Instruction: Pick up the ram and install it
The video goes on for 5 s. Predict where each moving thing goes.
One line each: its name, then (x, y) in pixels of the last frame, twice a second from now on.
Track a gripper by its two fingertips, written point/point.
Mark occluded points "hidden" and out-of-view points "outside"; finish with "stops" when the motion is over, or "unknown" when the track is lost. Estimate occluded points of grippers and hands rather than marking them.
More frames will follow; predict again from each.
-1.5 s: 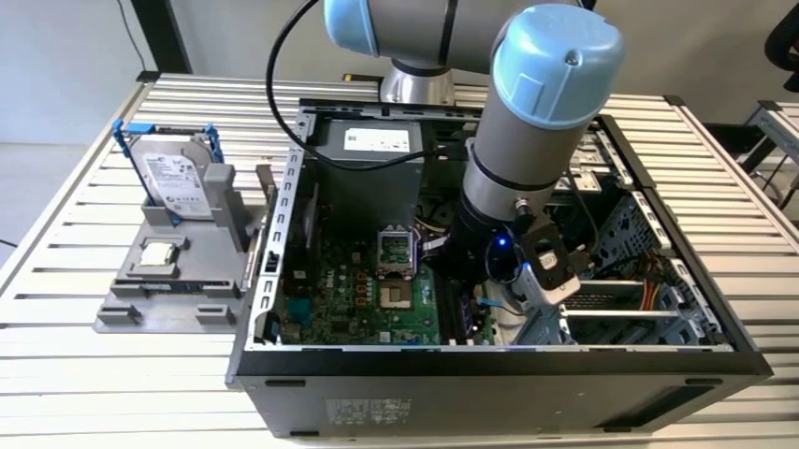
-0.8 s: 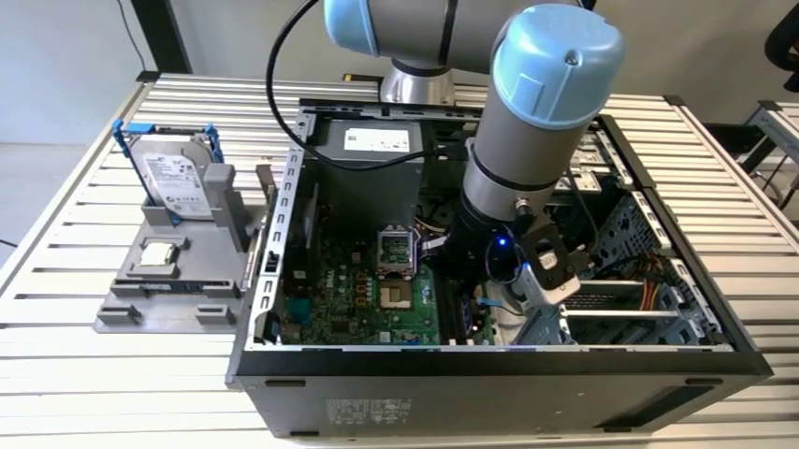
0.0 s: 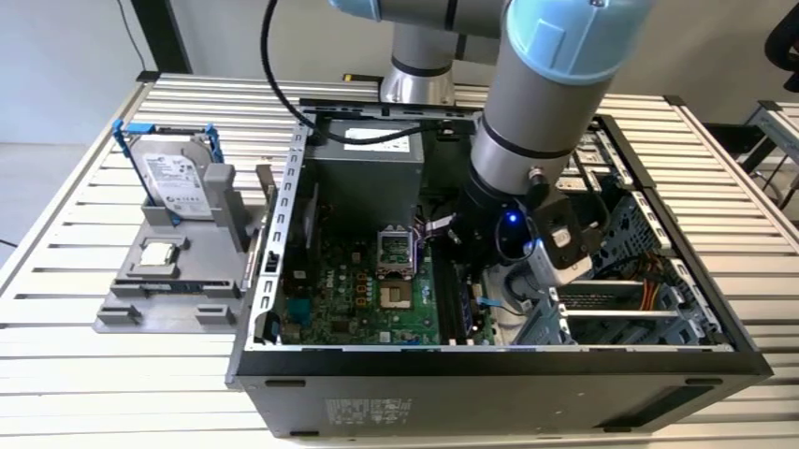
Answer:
gripper: (506, 272)/(435, 270) (510, 263)/(437, 261) (469, 269)/(469, 269) stops

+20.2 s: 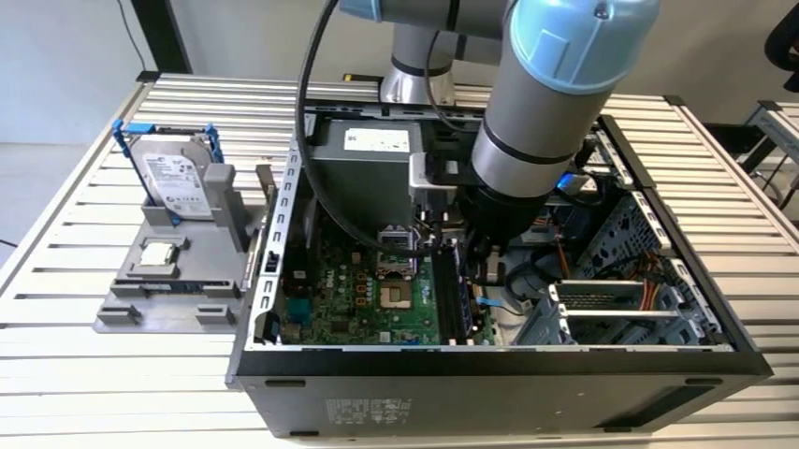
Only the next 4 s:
gripper: (468, 271)/(468, 271) (468, 272)/(468, 272) (466, 276)/(466, 276) (465, 280)/(465, 280) (464, 282)/(464, 282) (468, 272)/(468, 272) (472, 261)/(472, 261) (476, 249)/(476, 249) (481, 236)/(481, 236)

